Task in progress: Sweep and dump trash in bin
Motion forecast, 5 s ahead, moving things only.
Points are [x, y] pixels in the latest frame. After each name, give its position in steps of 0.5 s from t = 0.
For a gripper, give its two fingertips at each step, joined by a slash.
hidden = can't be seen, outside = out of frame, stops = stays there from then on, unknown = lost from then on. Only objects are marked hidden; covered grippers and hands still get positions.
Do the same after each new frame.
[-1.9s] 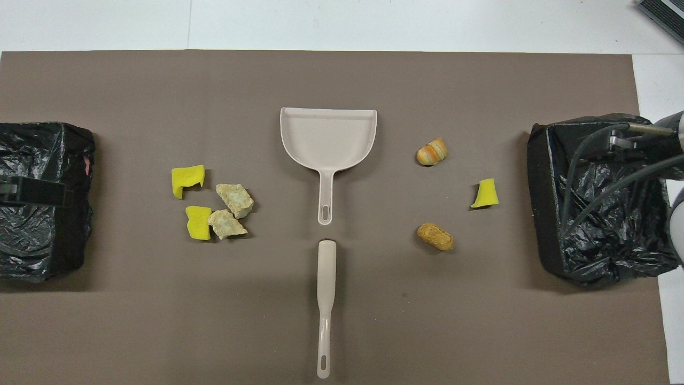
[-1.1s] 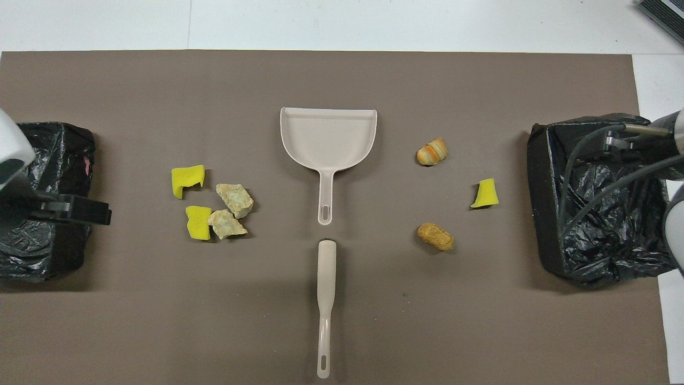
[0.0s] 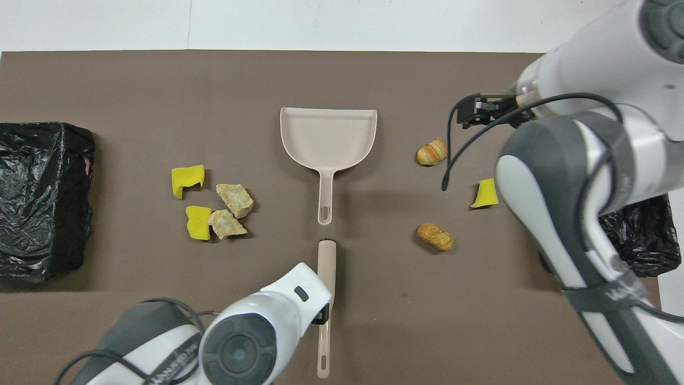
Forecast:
beige dustpan: [328, 150] [328, 150] [328, 150] [328, 150] [327, 149] [323, 145] [315, 141] [326, 159] [345, 166] [348, 169] [344, 175]
beige hand brush: [326, 304] [326, 304] [326, 304] [311, 316] [278, 334] [203, 325] [135, 266] [117, 214] [151, 214] [163, 216] [243, 227]
L-shaped yellow sponge piece: [187, 180] [187, 180] [187, 180] [187, 180] [187, 180] [187, 180] [187, 180] [187, 180] [187, 180] [194, 180] [267, 185]
notched yellow sponge piece: [199, 222] [199, 222] [199, 222] [199, 222] [199, 222] [199, 222] [199, 222] [199, 222] [199, 222] [204, 223] [260, 233]
pale bread chunk: [235, 199] [235, 199] [235, 199] [235, 199] [235, 199] [235, 199] [235, 199] [235, 199] [235, 199] [238, 200] [269, 208]
bread chunk with orange crust: [227, 224] [227, 224] [227, 224] [227, 224] [227, 224] [227, 224] [227, 224] [227, 224] [227, 224] [232, 225] [284, 237]
robot's left gripper: [315, 306]/[269, 304] [343, 322]/[303, 319] [331, 323]/[314, 321] [309, 339]/[298, 338] [277, 366]/[265, 364] [201, 365]/[187, 363] [142, 286]/[128, 289] [130, 230]/[117, 234] [159, 230]/[147, 232] [188, 236]/[177, 237] [250, 245]/[239, 246]
robot's right gripper: [504, 125]/[455, 123] [396, 137]/[352, 134] [350, 162]/[309, 159] [343, 172]/[304, 171] [336, 181]/[313, 181] [330, 180]/[317, 180] [336, 178]/[323, 183] [365, 170]/[358, 181] [385, 161]/[384, 174] [387, 160]/[389, 174] [381, 158]/[384, 171]

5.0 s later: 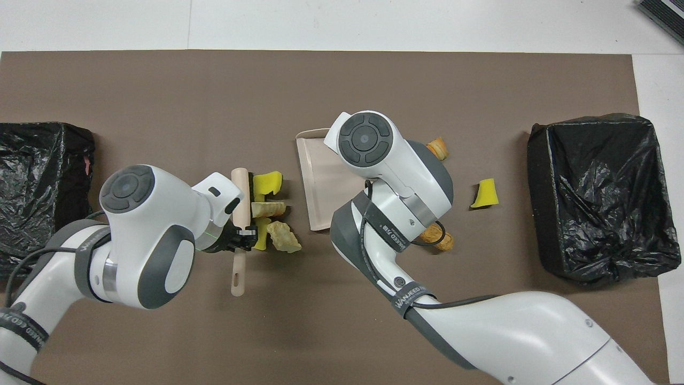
beige hand brush: [242, 227] [255, 231] [291, 211] [233, 189] [236, 220] [264, 258] [295, 269] [284, 218] [275, 221] [291, 248] [299, 252]
L-shaped yellow sponge piece: [266, 185] [281, 189] [302, 179] [284, 173] [283, 173] [283, 173] [283, 173] [272, 150] [270, 154] stops
notched yellow sponge piece: [259, 233] [277, 232] [310, 215] [302, 216] [301, 216] [301, 217] [307, 215] [325, 197] [324, 195] stops
pale bread chunk: [268, 209] [280, 201] [321, 186] [324, 189] [324, 191] [325, 193] [327, 193] [352, 190] stops
bread chunk with orange crust: [283, 236] [298, 241] [311, 243] [311, 243] [312, 243] [313, 244] [315, 242] [320, 224] [320, 222] [320, 219] [323, 214]
robot's left gripper: [244, 243]/[233, 245] [286, 246]/[276, 248] [300, 226]/[290, 228] [241, 208]/[232, 212] [247, 252]/[236, 255] [289, 280]/[279, 283] [314, 263]/[304, 267] [297, 230]/[287, 235] [270, 250]/[259, 255] [302, 281]/[292, 284] [312, 268]/[302, 271]

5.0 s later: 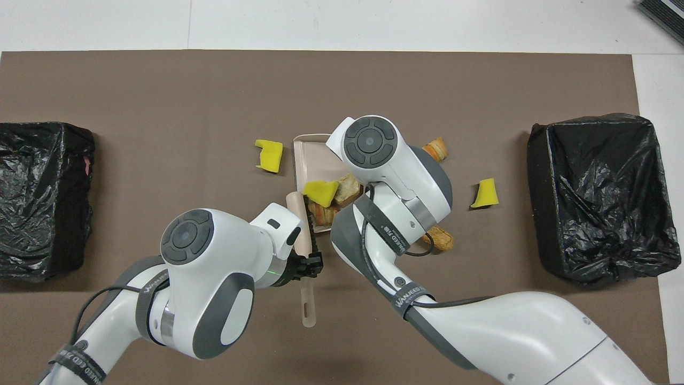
beige dustpan: [340, 181] [338, 182] [341, 184] [341, 184] [341, 184] [340, 182] [338, 177] [338, 174] [338, 173] [399, 129] [504, 122]
beige hand brush: [303, 255] [247, 222] [227, 159] [242, 178] [272, 206] [291, 222] [280, 217] [262, 215] [247, 220] [247, 241] [278, 283]
L-shaped yellow sponge piece: [269, 155] [269, 155] [269, 155] [274, 160] [296, 177] [317, 193] [309, 189] [301, 185] [299, 183] [361, 140] [472, 128]
notched yellow sponge piece: [321, 192] [321, 192] [324, 194] [323, 194] [330, 198] [339, 200] [340, 195] [340, 192] [341, 191] [408, 154] [518, 147]
pale bread chunk: [347, 189] [347, 189] [351, 190] [350, 190] [351, 187] [353, 180] [350, 175] [349, 173] [350, 172] [414, 133] [519, 123]
bread chunk with orange crust: [323, 214] [323, 214] [325, 215] [324, 215] [324, 216] [324, 216] [324, 211] [324, 207] [325, 206] [385, 169] [488, 164]
robot's left gripper: [313, 270]/[302, 273] [251, 239]/[239, 240] [229, 179]/[218, 178] [237, 193]/[226, 192] [273, 227]/[263, 225] [297, 244]/[287, 242] [286, 236]/[274, 235] [250, 240]/[238, 240] [249, 248]/[236, 247] [251, 259]/[238, 260] [286, 304]/[274, 305]
robot's right gripper: [378, 169]/[379, 182] [378, 168]/[379, 181] [382, 172]/[383, 184] [382, 172]/[382, 185] [381, 172]/[382, 185] [380, 170]/[381, 183] [379, 163]/[380, 176] [379, 162]/[380, 174] [390, 147]/[391, 160] [447, 121]/[448, 136] [566, 111]/[566, 127]

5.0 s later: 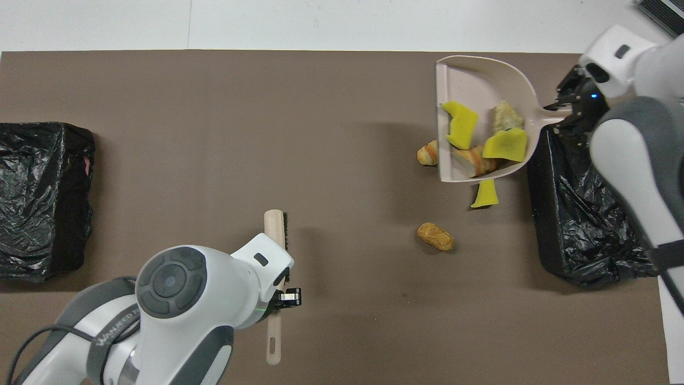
beige dustpan: [493, 119] [630, 153] [664, 187] [642, 172] [640, 173] [655, 169] [664, 164] [558, 121] [484, 89] [397, 78] [328, 124]
beige hand brush: [276, 281] [299, 303] [309, 295] stops
L-shaped yellow sponge piece: [460, 125] [611, 157] [659, 189] [627, 175] [611, 175] [589, 173] [585, 172] hidden hidden [585, 172] [585, 172]
notched yellow sponge piece: [506, 144] [649, 177] [681, 213] [656, 192] [635, 191] [585, 205] [575, 207] hidden [575, 207] stops
pale bread chunk: [508, 121] [640, 151] [681, 181] [663, 169] [649, 170] [590, 228] [578, 241] hidden [578, 241] stops
bread chunk with orange crust: [477, 161] [611, 197] [658, 226] [630, 212] [618, 212] [605, 189] [602, 184] hidden hidden [602, 184] [602, 184]
robot's left gripper: [283, 301]/[271, 302] [307, 319]/[295, 321] [318, 312]/[307, 313] [321, 311]/[305, 314] [325, 290]/[286, 300] [265, 227]/[224, 238] [185, 211]/[139, 215] [113, 208]/[60, 207] [60, 206]/outside [61, 202]/outside [64, 202]/[1, 201]
robot's right gripper: [553, 110]/[553, 126] outside outside outside outside outside outside [606, 118]/[599, 136] [481, 109]/[467, 119] [388, 142]/[373, 144] [329, 165]/[316, 165]

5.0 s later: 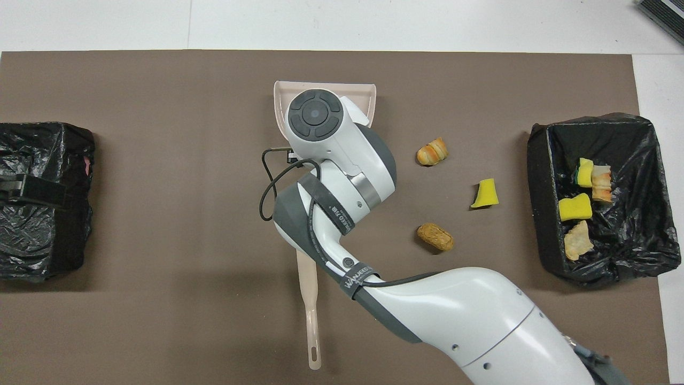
beige dustpan: [324, 127] [313, 138] [304, 146] stops
robot's left gripper: [64, 201]/[1, 200] [74, 182]/[11, 180] [73, 180]/[10, 178] [9, 185]/outside [15, 185]/outside [14, 185]/outside [14, 185]/outside [48, 187]/outside [115, 181]/[53, 178] [248, 154]/[200, 152] [308, 169]/[267, 167]
robot's right gripper: [327, 166]/[313, 166] [311, 177]/[298, 177] [313, 177]/[296, 177] [325, 164]/[293, 163] [334, 233]/[293, 233] [338, 302]/[299, 305] [340, 326]/[305, 332] [340, 330]/[308, 336] [331, 329]/[307, 334] [320, 329]/[309, 331] [331, 329]/[319, 330]

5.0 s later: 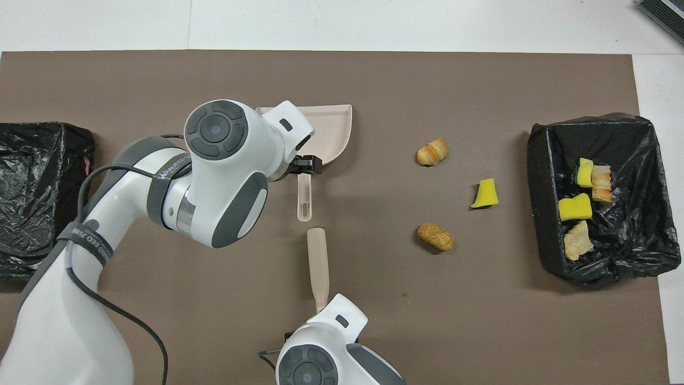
beige dustpan: [303, 148] [303, 148] [303, 148] [307, 146] [305, 147] [286, 176] [298, 195] [314, 200] stops
beige hand brush: [321, 292] [379, 287] [418, 284] [446, 282] [442, 271] [412, 238] [437, 223] [483, 219] [512, 232] [501, 220] [462, 196]
brown fried nugget: [435, 236] [435, 236] [435, 236] [435, 236] [432, 230] [407, 202] [398, 192] stops
wedge-shaped yellow sponge piece: [485, 195] [485, 195] [485, 195] [485, 195] [485, 195] [485, 195] hidden [485, 195] [485, 195] [481, 191] [442, 166]
small striped croissant: [432, 152] [432, 152] [432, 152] [432, 152] [432, 152] [432, 152] [432, 152] [432, 152] [432, 152] [430, 152] [416, 149]
robot's left gripper: [310, 170]/[268, 169] [318, 198]/[279, 195] [317, 199]/[286, 197] [304, 197]/[291, 195] [261, 189]/[252, 178] [211, 205]/[208, 191] [239, 221]/[235, 208] [257, 233]/[251, 220] stops
robot's right gripper: [333, 330]/[322, 330] [386, 325]/[374, 323] [426, 323]/[414, 319] [444, 319]/[433, 312] [416, 304]/[406, 298] [392, 268]/[382, 262] [426, 260]/[415, 254] [481, 258]/[470, 253] [514, 270]/[501, 266] [501, 254]/[489, 252] [453, 222]/[442, 221]

